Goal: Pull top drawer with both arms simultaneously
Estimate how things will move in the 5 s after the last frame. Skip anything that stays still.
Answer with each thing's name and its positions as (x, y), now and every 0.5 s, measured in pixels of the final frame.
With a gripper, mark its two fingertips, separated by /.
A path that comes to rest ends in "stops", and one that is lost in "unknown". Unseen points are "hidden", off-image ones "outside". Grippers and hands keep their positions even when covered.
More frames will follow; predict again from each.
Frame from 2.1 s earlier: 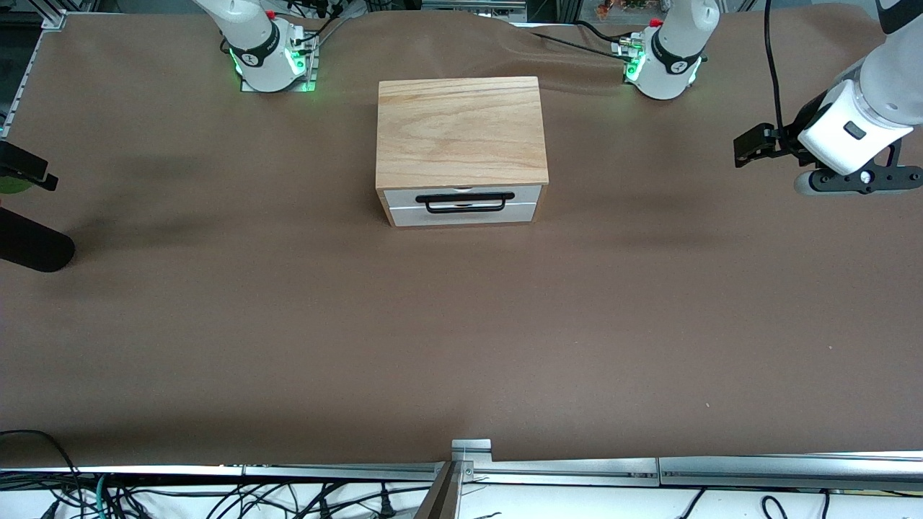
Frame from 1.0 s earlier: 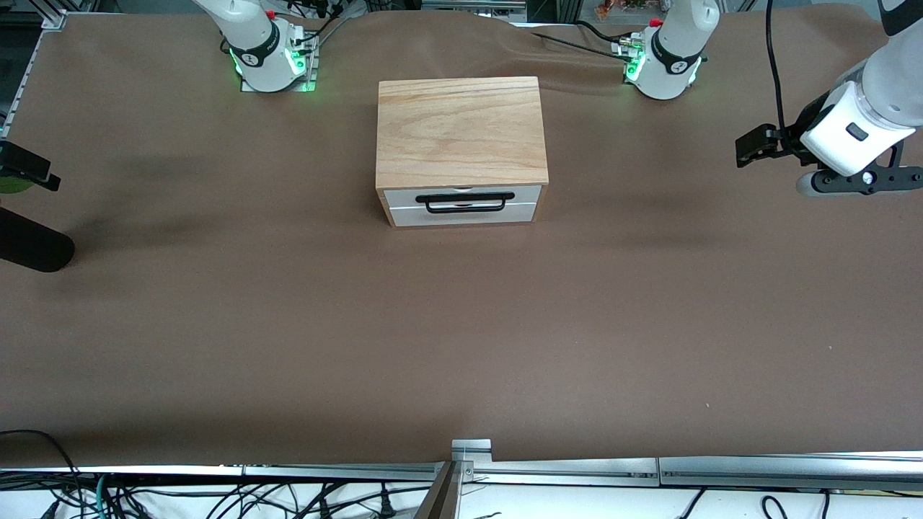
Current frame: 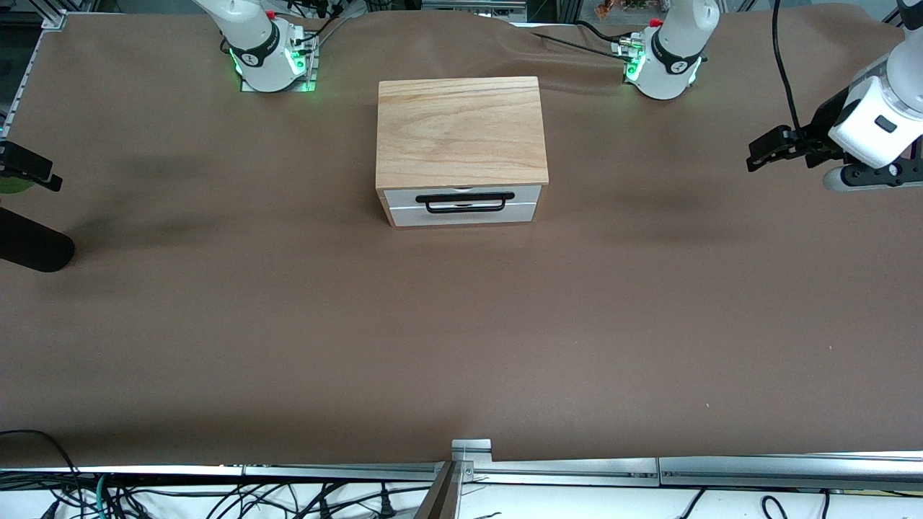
robot's left gripper: (749, 165)/(803, 161) (749, 165)/(803, 161) (743, 165)/(797, 161) (711, 184)/(762, 183) (659, 215)/(702, 215) (602, 215)/(634, 217) (558, 219)/(574, 229) (513, 201)/(520, 219) (505, 203)/(512, 220) (497, 202)/(503, 217) (494, 204)/(498, 215)
robot's right gripper: outside/(57, 186) outside/(57, 186) (6, 186)/(65, 187) (120, 216)/(166, 210) (223, 240)/(245, 234) (284, 254)/(289, 246) (345, 250)/(345, 238) (392, 230)/(392, 213) (418, 221)/(415, 202) (434, 217)/(429, 197) (438, 218)/(434, 199)

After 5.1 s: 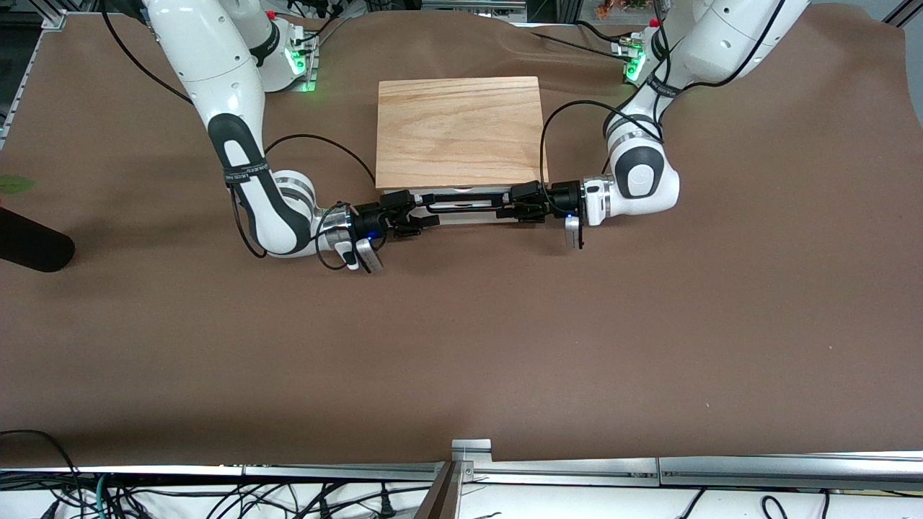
wooden drawer with white front and black handle: (461, 150) (461, 150) (461, 150) (461, 150) (461, 150) (461, 150) (461, 155) (461, 164) (462, 176) (463, 192) (464, 205)
robot's left gripper: (492, 203)/(497, 213) (488, 197)/(490, 205) (488, 202)/(489, 204) (488, 202)/(489, 204) (488, 202)/(489, 204) (488, 202)/(489, 204) (489, 207)/(489, 209) (490, 216)/(491, 218) (491, 229)/(492, 231) (492, 246)/(492, 248) (493, 260)/(493, 262)
robot's right gripper: (440, 217)/(436, 198) (445, 214)/(442, 199) (447, 210)/(445, 199) (447, 207)/(446, 201) (447, 206)/(446, 202) (447, 206)/(446, 202) (447, 212)/(446, 208) (448, 222)/(447, 218) (449, 235)/(448, 231) (448, 252)/(448, 248) (449, 266)/(448, 263)

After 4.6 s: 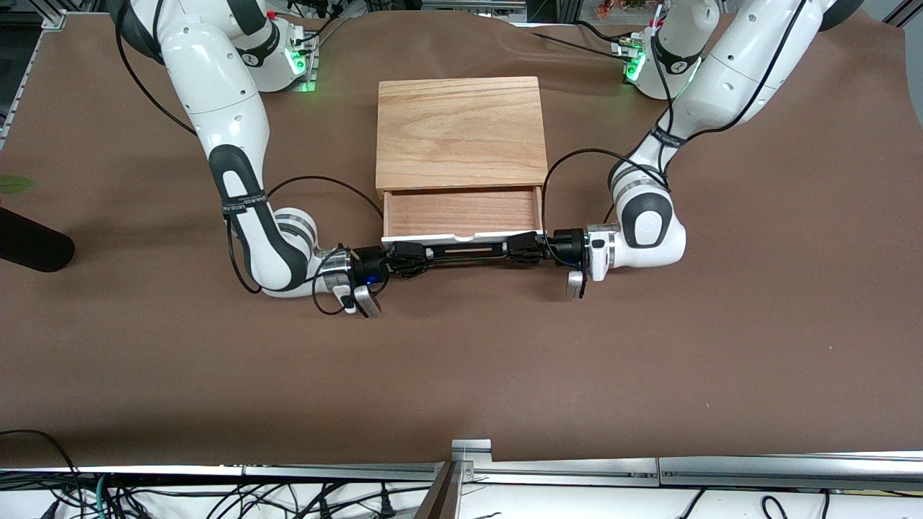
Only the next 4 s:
wooden drawer with white front and black handle: (463, 196) (464, 208) (464, 212) stops
robot's left gripper: (491, 250)/(492, 252) (493, 263)/(493, 265) (493, 266)/(494, 267) (524, 275)/(526, 280) (557, 276)/(559, 282) (616, 263)/(628, 270) (659, 210)/(689, 222) (723, 164)/(766, 173) (753, 146)/(807, 150)
robot's right gripper: (448, 256)/(447, 252) (449, 269)/(449, 266) (449, 272)/(449, 269) (433, 288)/(432, 282) (407, 309)/(410, 295) (333, 309)/(354, 296) (246, 292)/(281, 283) (154, 262)/(207, 259) (29, 187)/(88, 190)

